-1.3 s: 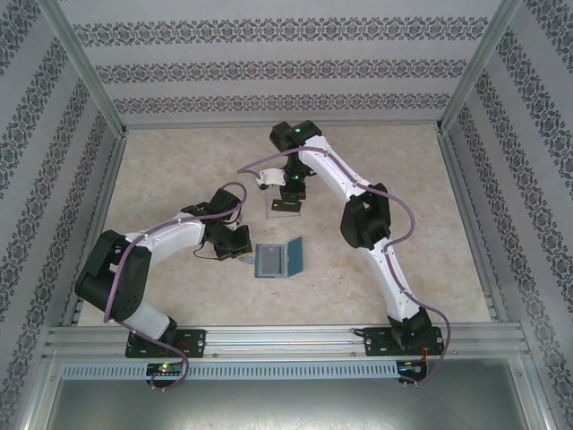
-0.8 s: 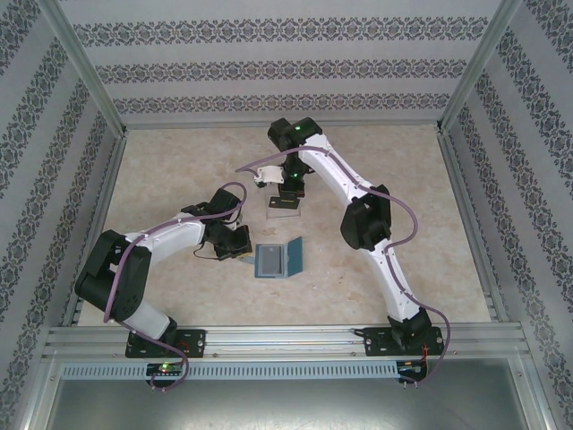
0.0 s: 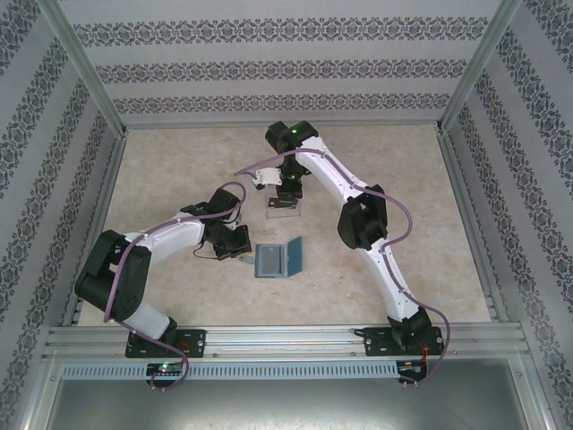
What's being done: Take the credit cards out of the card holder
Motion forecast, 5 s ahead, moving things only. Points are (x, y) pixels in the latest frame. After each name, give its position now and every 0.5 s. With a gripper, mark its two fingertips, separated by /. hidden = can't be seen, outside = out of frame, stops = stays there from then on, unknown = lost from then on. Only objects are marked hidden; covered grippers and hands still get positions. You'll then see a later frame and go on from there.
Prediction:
black credit card: (283, 202) (283, 210) (282, 217) (282, 223) (283, 223) (283, 222) (283, 222) (283, 222) (283, 222) hidden hidden
robot's left gripper: (252, 251)/(252, 251) (252, 251)/(252, 251) (252, 251)/(253, 251) (252, 251)/(253, 251) (253, 248)/(254, 248) (260, 244)/(261, 244) (262, 249)/(263, 249) (262, 252)/(263, 252) (258, 260)/(259, 259) stops
robot's right gripper: (284, 200)/(284, 199) (286, 207)/(286, 207) (283, 217)/(283, 216) (284, 221)/(284, 217) (284, 214)/(284, 209) (282, 209)/(284, 202) (283, 220)/(289, 218) (271, 237)/(278, 237) (264, 246)/(272, 247) (261, 253)/(270, 253) (262, 257)/(269, 257)

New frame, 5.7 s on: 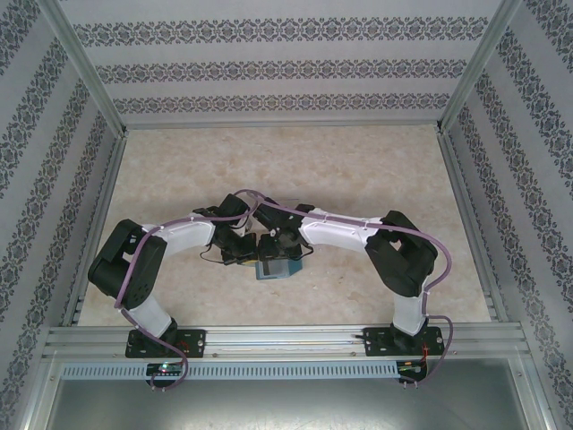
robot's left gripper: (259, 260)/(260, 260) (259, 260)/(260, 260) (259, 260)/(260, 260) (259, 260)/(260, 260) (259, 260)/(260, 260) (259, 260)/(260, 260) (259, 260)/(260, 260) (260, 257)/(261, 257) (266, 252)/(266, 252) (269, 255)/(270, 254) (269, 259)/(270, 259)
robot's right gripper: (265, 257)/(280, 256) (272, 255)/(284, 252) (262, 259)/(268, 258) (265, 261)/(278, 259) (271, 262)/(289, 257) (284, 260)/(302, 253) (291, 260)/(313, 250) (290, 262)/(313, 253) (287, 257)/(309, 249) (275, 255)/(286, 253) (275, 258)/(280, 258)

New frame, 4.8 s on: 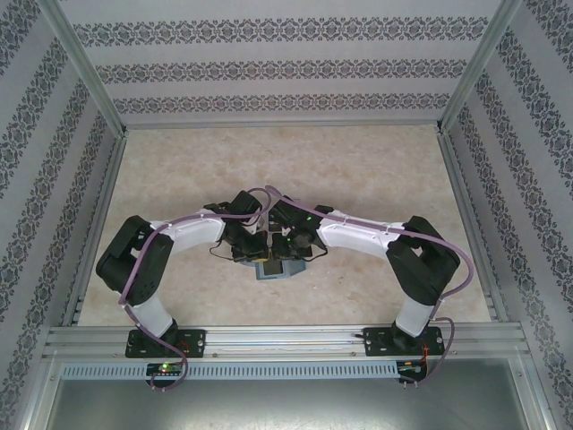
robot's right gripper: (276, 257)/(282, 257) (275, 261)/(280, 260) (276, 260)/(284, 260) (276, 258)/(286, 258) (279, 254)/(288, 254) (279, 256)/(287, 257) (280, 258)/(289, 258) (278, 258)/(286, 259) (280, 258)/(284, 259) (281, 257)/(282, 258) (288, 254)/(289, 254)

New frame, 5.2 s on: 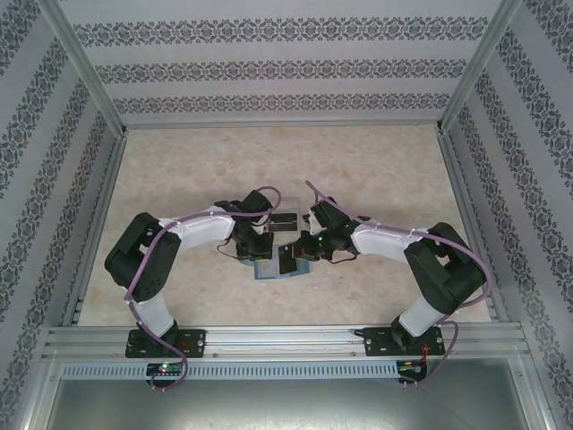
black credit card: (287, 259) (288, 259) (288, 260) (288, 260) (288, 260) (288, 250) (289, 237) (288, 226) (285, 219) stops
robot's left gripper: (271, 259)/(272, 259) (271, 259)/(272, 259) (271, 259)/(272, 259) (271, 259)/(271, 259) (270, 259)/(271, 259) (268, 249)/(269, 249) (266, 243)/(266, 243) (257, 250)/(257, 250) (249, 259)/(249, 259) stops
robot's right gripper: (294, 255)/(294, 255) (297, 254)/(297, 254) (298, 253)/(300, 253) (291, 256)/(294, 256) (290, 256)/(291, 256) (291, 251)/(292, 252) (292, 244)/(293, 244) (291, 223)/(291, 222) (291, 215)/(291, 214) (285, 211)/(285, 210) (284, 215)/(284, 214)

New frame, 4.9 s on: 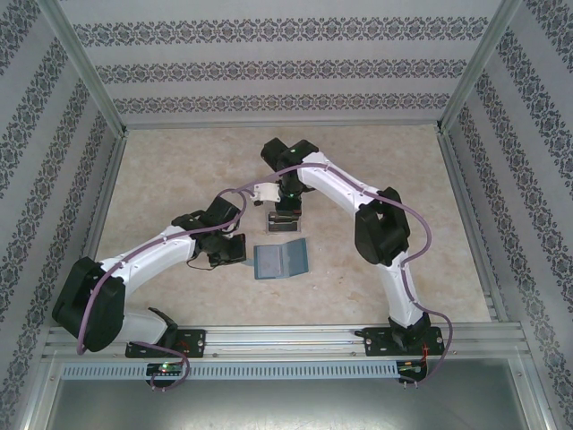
robot's left gripper: (246, 258)/(247, 257) (246, 258)/(246, 258) (250, 257)/(251, 257) (257, 258)/(258, 258) (254, 263)/(255, 263) (254, 263)/(255, 263) (254, 264)/(255, 263) (254, 264)/(255, 263) (255, 264)/(256, 264) (255, 264)/(256, 264) (260, 260)/(261, 260)
robot's right gripper: (284, 213)/(284, 213) (283, 218)/(283, 214) (283, 203)/(285, 197) (288, 212)/(293, 209) (283, 238)/(290, 237) (268, 257)/(276, 258) (260, 262)/(268, 262) (262, 260)/(277, 261) (277, 261)/(298, 257) (291, 263)/(312, 257) (292, 263)/(313, 257)

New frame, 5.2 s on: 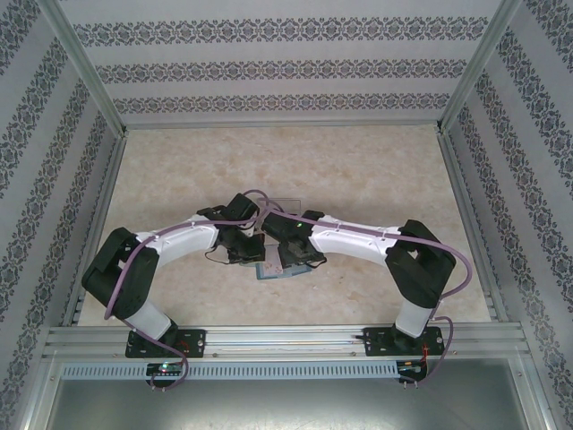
robot's right gripper: (290, 260)/(310, 255) (283, 260)/(293, 259) (275, 259)/(280, 259) (274, 260)/(284, 260) (275, 259)/(284, 259) (271, 259)/(278, 259) (269, 259)/(282, 259) (272, 259)/(282, 259) (274, 260)/(283, 260) (276, 260)/(281, 260) (275, 258)/(286, 258)

